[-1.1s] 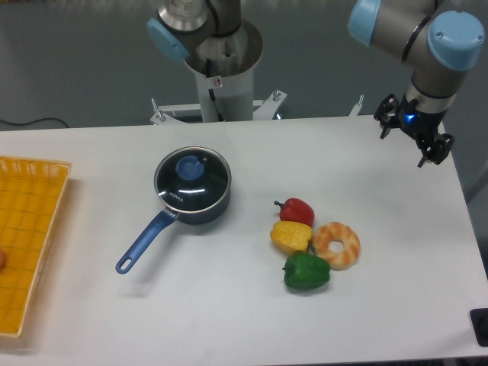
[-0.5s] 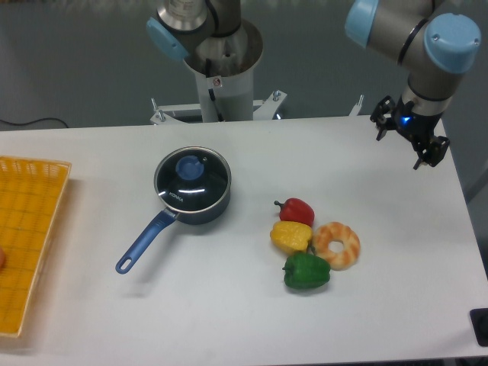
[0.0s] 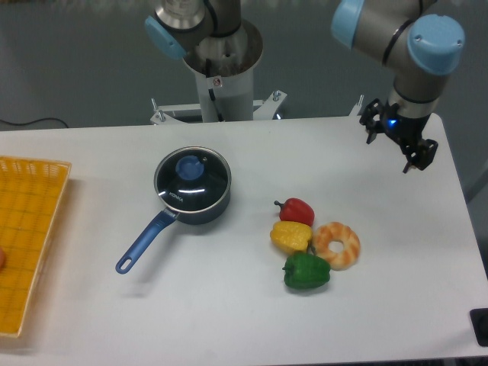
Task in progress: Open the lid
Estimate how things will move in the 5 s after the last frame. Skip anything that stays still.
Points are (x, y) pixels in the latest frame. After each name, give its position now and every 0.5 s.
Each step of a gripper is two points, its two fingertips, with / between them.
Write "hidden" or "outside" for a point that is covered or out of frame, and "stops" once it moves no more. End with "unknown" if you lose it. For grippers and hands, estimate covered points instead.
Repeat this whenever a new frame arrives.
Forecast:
gripper: (408, 168)/(374, 141) (377, 167)/(346, 139) (334, 165)/(307, 135) (302, 152)/(276, 125) (273, 149)/(247, 123) (250, 155)/(225, 130) (236, 162)/(208, 140) (221, 165)/(194, 143) (212, 173)/(185, 149) (208, 175)/(180, 151) (205, 181)/(178, 158)

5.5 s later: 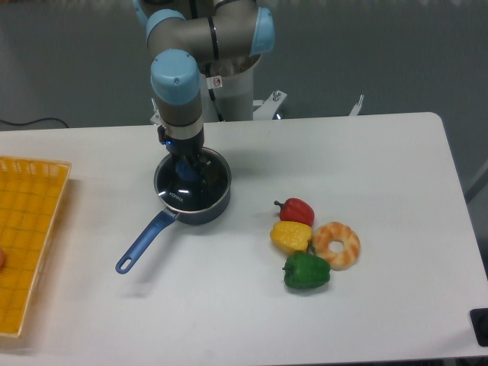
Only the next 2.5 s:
gripper: (204, 182)/(177, 159) (203, 183)/(178, 160) (204, 183)/(180, 160) (202, 181)/(183, 163) (200, 180)/(186, 166) (201, 182)/(187, 169)

